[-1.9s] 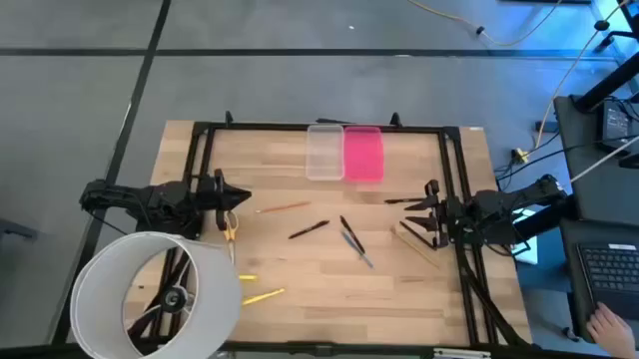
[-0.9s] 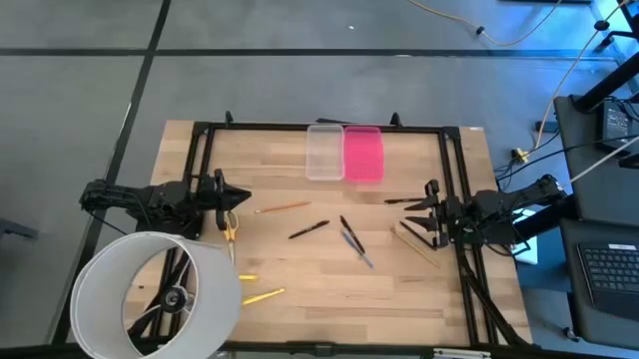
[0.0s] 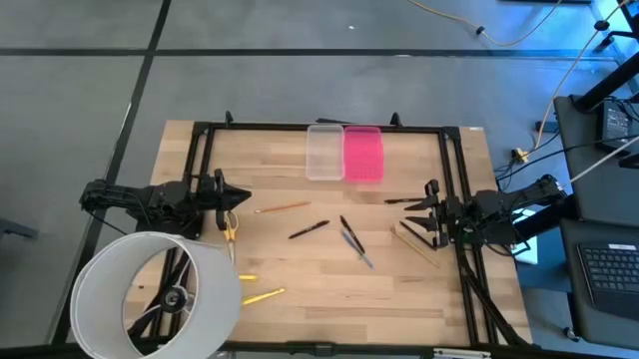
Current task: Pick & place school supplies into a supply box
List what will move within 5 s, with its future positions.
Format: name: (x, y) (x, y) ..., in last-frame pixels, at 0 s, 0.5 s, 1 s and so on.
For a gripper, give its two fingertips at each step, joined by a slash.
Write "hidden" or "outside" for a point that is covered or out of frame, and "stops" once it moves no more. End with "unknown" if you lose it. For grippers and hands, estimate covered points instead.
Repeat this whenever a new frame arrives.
robot's left gripper: (251, 193)/(251, 194) (251, 193)/(251, 194) (251, 193)/(251, 194) (251, 193)/(251, 194) (251, 191)/(251, 192) (251, 191)/(251, 192) (249, 182)/(250, 189) (248, 180)/(249, 187) (247, 176)/(250, 182) stops
robot's right gripper: (406, 218)/(405, 210) (405, 213)/(405, 205) (407, 209)/(406, 201) (410, 193)/(411, 185) (415, 176)/(421, 165) (416, 175)/(423, 164) (416, 175)/(422, 164) (416, 174)/(423, 163) (420, 169)/(430, 157) (408, 184)/(418, 171) (396, 200)/(396, 183)

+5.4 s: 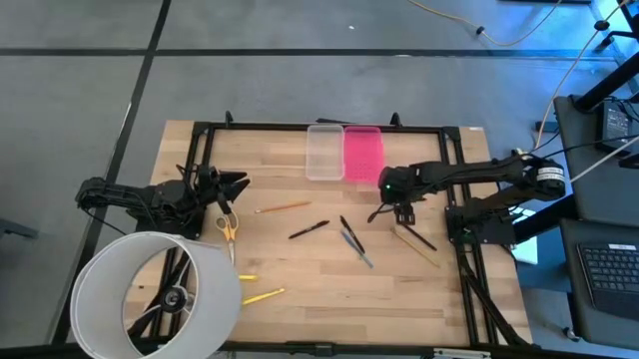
black pen: (405, 200) (405, 200) (405, 200) (405, 200) (405, 200) (399, 198) (352, 153) (333, 146) (331, 150) (332, 154) (332, 155)
robot's right gripper: (394, 209)/(394, 196) (392, 207)/(393, 195) (391, 208)/(391, 195) (392, 210)/(392, 200) (392, 207)/(392, 204) (386, 200)/(386, 197) (337, 143)/(338, 139) (328, 125)/(331, 124) (321, 139)/(323, 138) (327, 138)/(329, 137) (328, 139)/(331, 138)

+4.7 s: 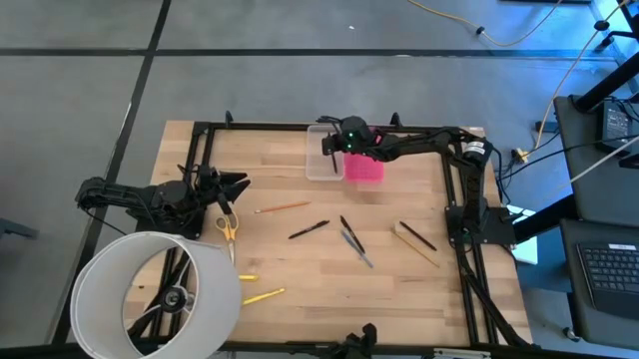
robot's left gripper: (247, 175)/(250, 181) (247, 175)/(250, 181) (254, 182)/(258, 188) (265, 193)/(269, 201) (264, 201)/(267, 211) (259, 207)/(262, 216) (256, 210)/(257, 217) (255, 212)/(255, 216) (254, 212)/(255, 217) (255, 214)/(255, 216) (267, 210)/(267, 210)
robot's right gripper: (328, 139)/(331, 138) (328, 139)/(331, 138) (328, 139)/(331, 138) (327, 139)/(332, 138) (324, 141)/(329, 138) (345, 141)/(349, 137) (356, 134)/(360, 129) stops

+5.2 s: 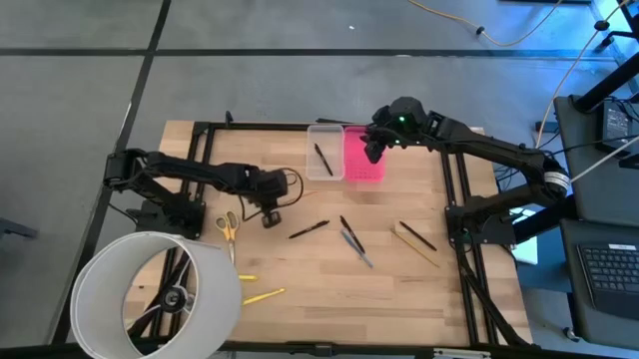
orange pencil: (292, 199) (313, 160) (319, 146) (317, 149) (314, 151) stops
robot's left gripper: (279, 205)/(279, 205) (306, 163)/(306, 163) (313, 170)/(314, 170) (314, 170)/(314, 170) (310, 172)/(311, 172) (311, 168)/(312, 169) (311, 167)/(314, 168) (316, 155)/(320, 158) (318, 170)/(321, 175) (318, 185)/(322, 197) (322, 205)/(323, 218)
robot's right gripper: (361, 138)/(365, 132) (388, 122)/(392, 117) (395, 122)/(400, 117) (395, 129)/(400, 124) (396, 130)/(400, 124) (396, 130)/(400, 124) (396, 130)/(400, 124) (395, 152)/(398, 147) (400, 173)/(403, 168) (399, 164)/(403, 159) (397, 162)/(401, 157)

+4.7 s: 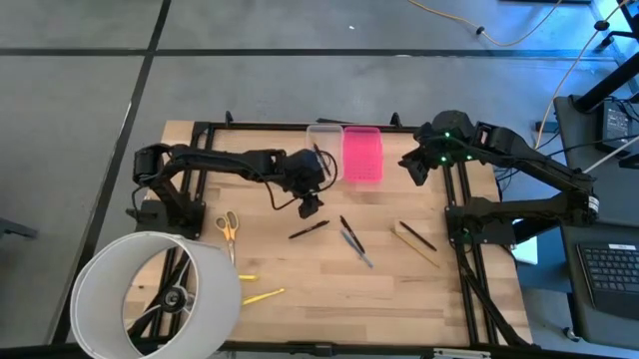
black pen: (310, 229) (310, 229) (310, 229) (310, 228) (310, 222) (310, 209) (319, 169) (324, 162) stops
robot's left gripper: (320, 192)/(323, 204) (321, 213)/(322, 226) (324, 221)/(325, 232) (323, 219)/(324, 226) (323, 220)/(323, 222) (324, 210)/(324, 211) (338, 154)/(339, 154) (334, 140)/(335, 140) stops
robot's right gripper: (399, 164)/(403, 159) (397, 162)/(400, 156) (391, 167)/(394, 162) (387, 174)/(391, 168) stops

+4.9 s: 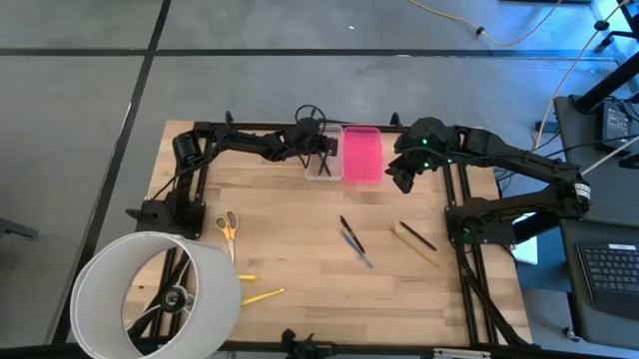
black pen: (352, 234) (352, 234) (352, 234) (352, 234) (352, 234) (352, 234) (352, 234) (352, 234) (352, 234) (356, 232) (353, 217)
robot's left gripper: (330, 140)/(331, 141) (322, 135)/(324, 134) (316, 137)/(319, 137) (309, 138)/(312, 137) (331, 139)/(334, 139) (323, 151)/(325, 153) (306, 158)/(308, 161) (295, 164)/(297, 166) (291, 163)/(293, 166) (280, 161)/(282, 163) (279, 160)/(282, 162)
robot's right gripper: (386, 172)/(389, 167) (386, 172)/(389, 167) (386, 172)/(389, 167) (386, 172)/(389, 166) (384, 171)/(387, 166) (365, 197)/(368, 190) (350, 217)/(354, 211) (343, 226)/(347, 221) (342, 227)/(347, 222) (345, 223)/(347, 221) (343, 214)/(345, 212)

